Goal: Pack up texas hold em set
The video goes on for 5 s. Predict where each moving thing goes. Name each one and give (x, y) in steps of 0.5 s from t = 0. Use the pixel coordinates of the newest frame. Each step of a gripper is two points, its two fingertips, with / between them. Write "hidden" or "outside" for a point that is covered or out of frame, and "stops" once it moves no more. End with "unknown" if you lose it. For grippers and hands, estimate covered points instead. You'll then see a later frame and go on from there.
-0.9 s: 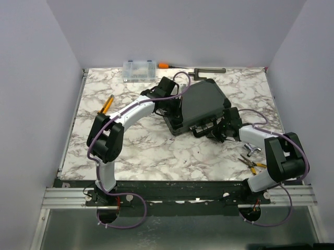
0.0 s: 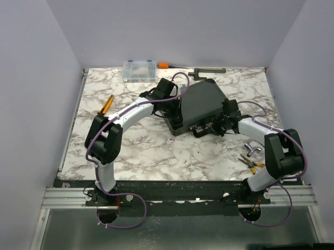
robot's left gripper: (183, 120)/(183, 120) (183, 120)/(183, 120) (183, 120)/(183, 120) (183, 120)/(183, 120) (183, 120)/(183, 120) (183, 120)/(183, 120) (183, 120)/(183, 120) (183, 126)/(183, 126) (181, 130)/(181, 130) (182, 123)/(182, 123) (176, 128)/(176, 128)
robot's right gripper: (207, 130)/(208, 131) (206, 126)/(207, 126) (206, 123)/(206, 124) (205, 123)/(206, 124) (205, 123)/(205, 123) (204, 119)/(204, 120) (204, 119)/(204, 119) (205, 117)/(205, 117) (208, 116)/(208, 117) (208, 126)/(208, 126) (206, 128)/(206, 128)

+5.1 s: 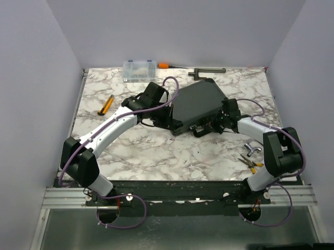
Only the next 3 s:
robot's left gripper: (175, 129)/(175, 129) (174, 130)/(174, 130) (174, 130)/(174, 130) (172, 129)/(172, 129) (168, 126)/(170, 126) (160, 116)/(167, 118) (140, 109)/(158, 115)
robot's right gripper: (205, 128)/(205, 128) (205, 124)/(205, 124) (204, 127)/(204, 127) (202, 124)/(202, 124) (209, 115)/(209, 115) (217, 99)/(221, 102) (216, 88)/(228, 96)

